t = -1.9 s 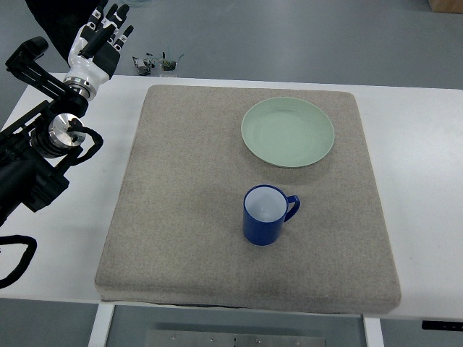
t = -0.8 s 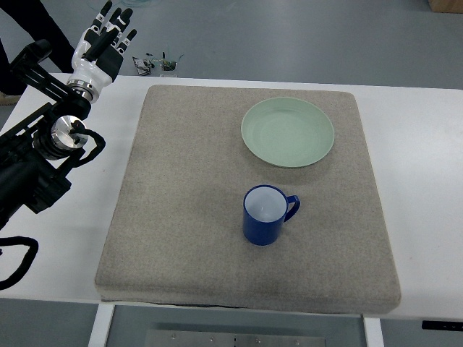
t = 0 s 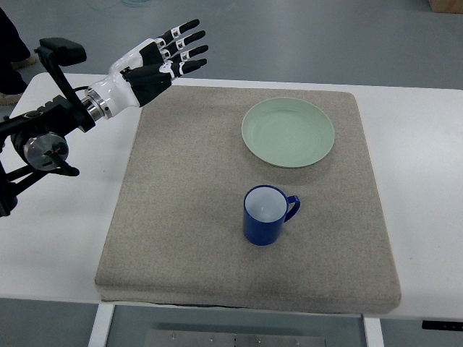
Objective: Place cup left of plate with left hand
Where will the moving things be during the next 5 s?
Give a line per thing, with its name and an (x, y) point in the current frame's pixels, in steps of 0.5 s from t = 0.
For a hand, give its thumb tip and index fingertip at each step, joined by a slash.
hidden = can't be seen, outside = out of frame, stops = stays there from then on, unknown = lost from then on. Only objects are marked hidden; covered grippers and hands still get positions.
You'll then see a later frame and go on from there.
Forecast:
blue mug with white interior: (267, 215) (267, 215) (267, 215) (267, 215) (267, 215) (267, 215) (267, 214) (269, 213) (271, 212) (266, 183) (245, 137)
black and white robot hand: (206, 61)/(198, 22) (181, 132)/(204, 77) (206, 183)/(235, 127) (227, 219)/(260, 166) (237, 222)/(270, 170) (249, 226)/(281, 175) (260, 231)/(292, 180) (265, 232)/(294, 182) (270, 231)/(286, 191) (270, 200)/(278, 159) (255, 151)/(250, 112)

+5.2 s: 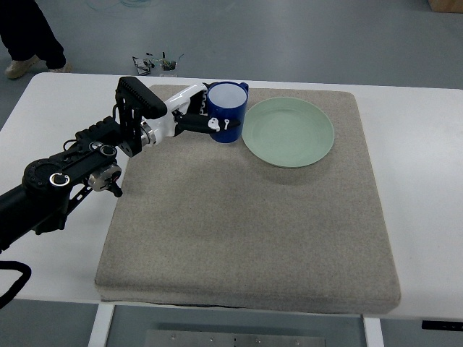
blue mug with white interior: (227, 111) (186, 97) (177, 105) (180, 116) (180, 117) (181, 114) stops
black and white robot hand: (239, 123)/(229, 86) (202, 103)/(183, 74) (193, 110)/(174, 81) (196, 121)/(177, 92) (196, 123)/(179, 92) (196, 121)/(184, 87) (193, 124)/(180, 82) (188, 136)/(176, 90) (174, 133)/(162, 90) (151, 92)/(133, 51) (144, 50)/(118, 15)

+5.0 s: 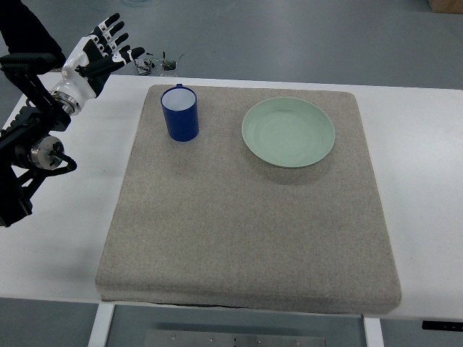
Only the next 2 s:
black and white robot hand: (144, 50)/(119, 15) (125, 20)/(104, 15) (116, 6)/(101, 9) (116, 3)/(100, 5) (116, 0)/(100, 1)

